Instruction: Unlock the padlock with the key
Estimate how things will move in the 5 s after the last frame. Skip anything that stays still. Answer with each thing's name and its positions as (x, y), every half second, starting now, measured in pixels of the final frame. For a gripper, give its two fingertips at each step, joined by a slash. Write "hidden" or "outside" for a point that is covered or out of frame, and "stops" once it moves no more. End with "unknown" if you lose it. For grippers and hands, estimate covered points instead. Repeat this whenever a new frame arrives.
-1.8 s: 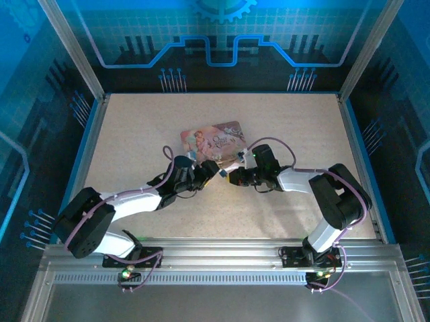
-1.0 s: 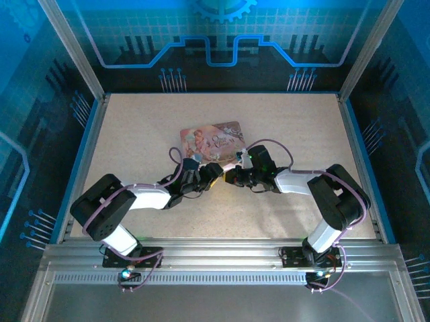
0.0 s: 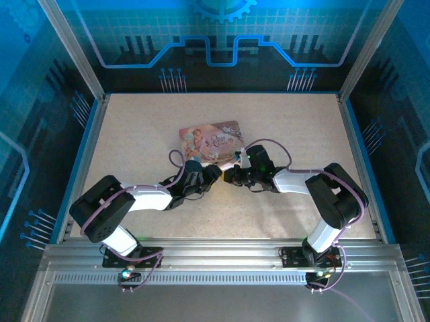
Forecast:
robot's right gripper: (222, 178)/(222, 178) (221, 177)/(222, 177) (221, 177)/(222, 178) (228, 173)/(234, 173) (233, 178)/(241, 166) (230, 184)/(234, 172) (224, 178)/(227, 168) (222, 175)/(225, 165) (223, 177)/(225, 167) (222, 176)/(224, 169) (220, 173)/(221, 170)

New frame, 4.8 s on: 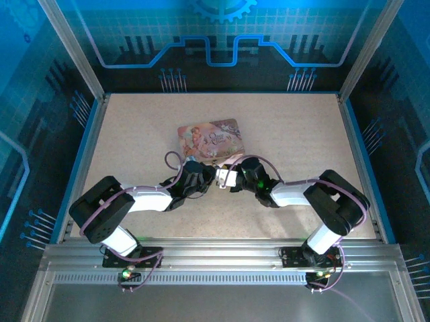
robot's left gripper: (215, 171)/(216, 170) (215, 170)/(215, 169) (214, 169)/(214, 168) (214, 170)/(214, 169) (208, 171)/(212, 164) (204, 169)/(209, 161) (210, 168)/(214, 161) (210, 169)/(214, 164) (214, 168)/(215, 167) stops

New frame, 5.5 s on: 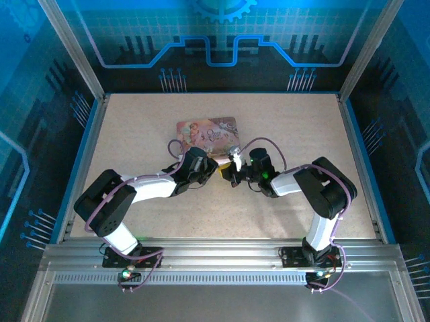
small silver key: (219, 168) (219, 169) (221, 169) (222, 169) (218, 168) (213, 168) (210, 168) (216, 169) stops
robot's left gripper: (215, 166)/(215, 165) (208, 170)/(213, 164) (178, 163)/(189, 151) (165, 157)/(177, 143) (178, 154)/(187, 143) (181, 152)/(189, 143) (184, 154)/(191, 146) (186, 163)/(194, 156) (180, 158)/(190, 151) (202, 150)/(212, 144) (206, 151)/(215, 145)
robot's right gripper: (219, 169)/(219, 169) (220, 169)/(220, 169) (222, 170)/(222, 170) (223, 169)/(224, 169) (225, 169)/(225, 169) (228, 171)/(232, 171) (235, 155)/(244, 156) (230, 144)/(239, 145) (238, 149)/(246, 148) (229, 163)/(234, 161) (222, 162)/(227, 160)

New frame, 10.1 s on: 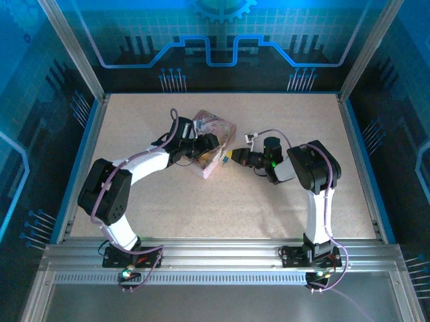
robot's left gripper: (209, 150)/(218, 144) (208, 151)/(217, 146) (205, 154)/(214, 149) (203, 155)/(212, 150) (200, 158)/(209, 153) (216, 159)/(226, 155) (220, 164)/(231, 160) (213, 170)/(224, 165) (206, 169)/(217, 163) (207, 158)/(218, 152) (213, 151)/(225, 145)

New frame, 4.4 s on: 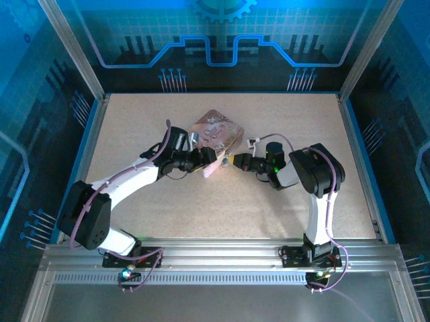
pink illustrated box: (212, 143) (211, 143) (210, 143) (210, 143) (209, 143) (208, 142) (207, 142) (206, 143) (202, 145) (199, 147) (199, 147)
small blue padlock: (226, 162) (225, 161) (224, 160) (224, 160) (223, 161) (223, 161) (224, 158) (223, 159) (216, 164) (210, 169) (210, 169)
small silver key: (224, 166) (223, 166) (223, 166) (223, 166) (222, 166) (222, 165) (224, 164) (223, 166) (217, 171) (211, 176) (210, 176)
robot's left gripper: (204, 164)/(216, 158) (213, 150)/(224, 145) (213, 152)/(224, 146) (212, 151)/(223, 145) (212, 151)/(223, 145) (212, 151)/(223, 145) (211, 151)/(222, 145) (210, 152)/(221, 148) (203, 156)/(214, 150) (195, 153)/(206, 147) (209, 151)/(220, 145)
robot's right gripper: (229, 159)/(229, 159) (231, 157)/(235, 157) (228, 153)/(232, 152) (223, 153)/(226, 152) (224, 158)/(226, 157) (226, 159)/(226, 159) (227, 154)/(227, 154) (227, 155)/(230, 155) (235, 136)/(242, 135) (228, 159)/(234, 158) (214, 164)/(220, 161)

